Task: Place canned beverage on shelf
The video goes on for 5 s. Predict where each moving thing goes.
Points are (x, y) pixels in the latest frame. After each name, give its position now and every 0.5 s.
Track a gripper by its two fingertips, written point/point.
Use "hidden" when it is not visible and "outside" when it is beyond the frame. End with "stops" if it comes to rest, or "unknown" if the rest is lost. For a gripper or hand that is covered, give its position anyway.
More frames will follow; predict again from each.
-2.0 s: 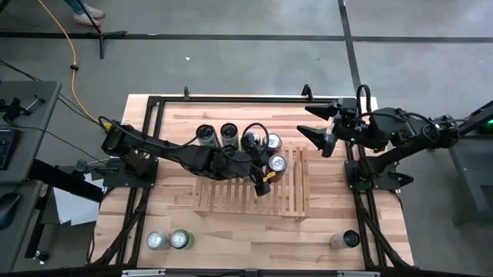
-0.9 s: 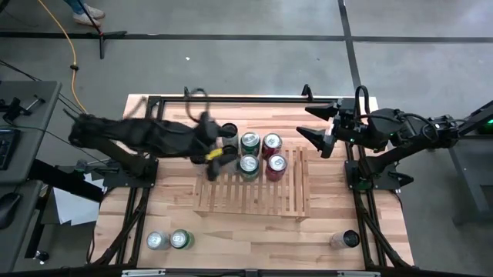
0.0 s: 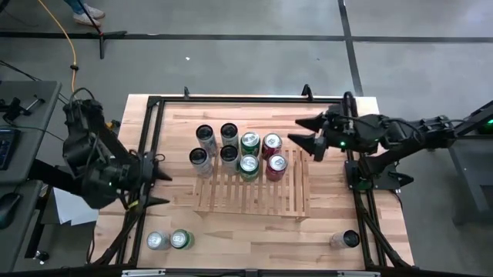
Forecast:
silver can with black lid: (344, 239) (344, 239) (344, 239) (344, 239) (344, 239) (344, 239) (345, 262) (267, 219) (251, 220) (236, 221) (223, 223)
robot's left gripper: (173, 180)/(171, 200) (173, 187)/(172, 206) (178, 177)/(181, 194) (180, 174)/(184, 191) (179, 175)/(183, 192) (179, 175)/(183, 192) (182, 179)/(181, 195) (185, 161)/(176, 183) (217, 194)/(210, 210) (235, 223)/(229, 238) (231, 230)/(225, 244)
robot's right gripper: (288, 134)/(295, 121) (290, 169)/(292, 156) (337, 223)/(351, 211) (342, 240)/(362, 230) (340, 244)/(360, 234) (343, 243)/(357, 235) (343, 270)/(347, 255) (283, 220)/(282, 204) (251, 226)/(250, 210) (244, 230)/(243, 214) (239, 221)/(238, 205)

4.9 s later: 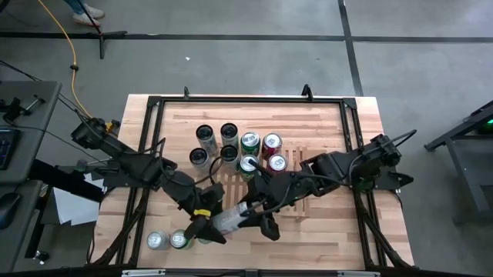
silver can with black lid: (223, 222) (223, 221) (219, 215) (206, 188) (203, 171) (208, 171) (210, 172) (212, 174) (212, 176) (210, 179) (207, 183)
robot's left gripper: (231, 229)/(226, 244) (231, 228)/(226, 241) (222, 221)/(218, 232) (204, 172)/(204, 185) (215, 168)/(217, 182) (220, 167)/(222, 181) (217, 167)/(218, 189) (206, 164)/(200, 186) (216, 165)/(211, 187) (215, 170)/(213, 184) (202, 180)/(196, 195)
robot's right gripper: (239, 223)/(238, 207) (241, 223)/(240, 207) (253, 225)/(250, 200) (246, 201)/(253, 177) (205, 173)/(214, 155) (201, 169)/(209, 153) (208, 166)/(213, 154) (209, 170)/(213, 156) (206, 178)/(209, 163) (206, 178)/(209, 164) (211, 181)/(214, 155)

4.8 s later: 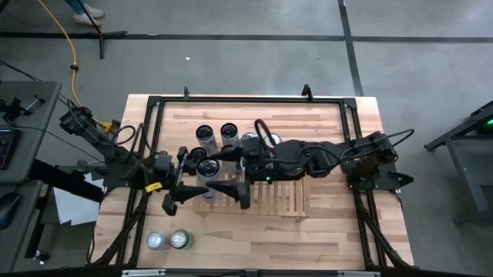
silver can with black lid: (210, 180) (203, 186) (195, 193) (199, 191) (203, 189) stops
robot's left gripper: (211, 173)/(208, 188) (191, 197)/(183, 211) (194, 192)/(190, 207) (199, 183)/(197, 197) (203, 181)/(202, 196) (204, 181)/(203, 198) stops
robot's right gripper: (206, 182)/(211, 157) (214, 182)/(216, 156) (214, 182)/(217, 157) (213, 181)/(217, 156) (214, 182)/(218, 157) (213, 184)/(219, 160) (202, 181)/(205, 171) (203, 180)/(203, 180) stops

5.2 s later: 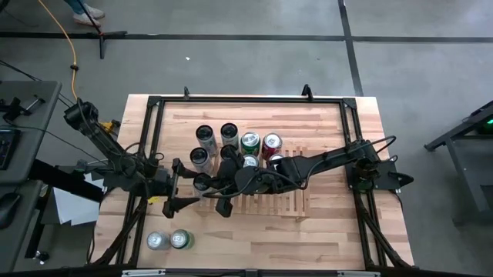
robot's left gripper: (202, 177)/(199, 199) (192, 172)/(183, 195) (184, 161)/(176, 185) (184, 161)/(174, 182) (185, 162)/(173, 180) (177, 151)/(166, 172) (155, 223)/(155, 246) (153, 227)/(156, 251) (154, 224)/(155, 247) (155, 225)/(155, 248) (159, 223)/(160, 244)
robot's right gripper: (205, 181)/(205, 181) (203, 176)/(203, 176) (201, 175)/(201, 175) (219, 156)/(219, 156) (248, 141)/(248, 141) (276, 139)/(276, 139) (283, 143)/(283, 143) stops

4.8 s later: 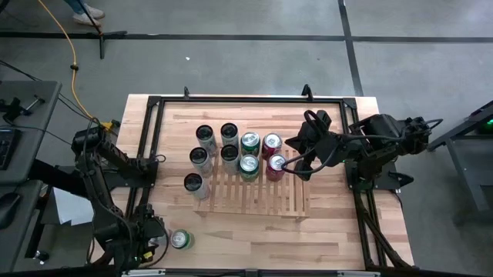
pink and white can: (158, 241) (144, 249) (157, 218) (208, 172) (246, 169) (259, 179) (264, 185) (274, 187) (300, 183) (325, 178) (307, 163)
robot's left gripper: (157, 223)/(158, 245) (149, 236)/(149, 252) (150, 221)/(143, 234) (204, 148)/(203, 168) (248, 157)/(245, 178) (261, 169)/(255, 188) (264, 173)/(257, 191) (265, 174)/(256, 197) (234, 155)/(232, 183) (204, 146)/(207, 171) (193, 140)/(197, 161)
robot's right gripper: (286, 142)/(286, 142) (286, 142)/(286, 142) (278, 147)/(279, 146) (267, 169)/(264, 146) (263, 171)/(259, 145) (268, 181)/(263, 159) (264, 205)/(255, 185) (266, 204)/(258, 190) (301, 189)/(297, 173) (323, 192)/(325, 178) (301, 168)/(302, 155)

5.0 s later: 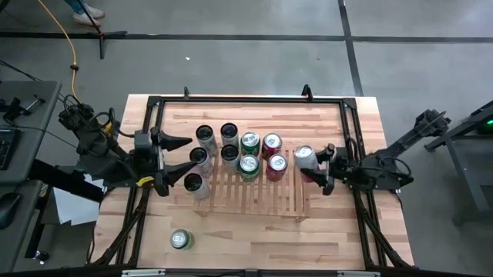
robot's left gripper: (193, 140)/(197, 161) (191, 135)/(195, 154) (191, 134)/(196, 153) (194, 135)/(198, 153) (259, 127)/(269, 147) (296, 134)/(296, 135) (301, 143)/(301, 143) (304, 149)/(304, 149) (304, 150)/(304, 150) (306, 152)/(306, 152) (308, 158)/(308, 158)
robot's right gripper: (301, 168)/(302, 155) (303, 157)/(305, 146) (299, 157)/(302, 144) (296, 162)/(299, 148) stops

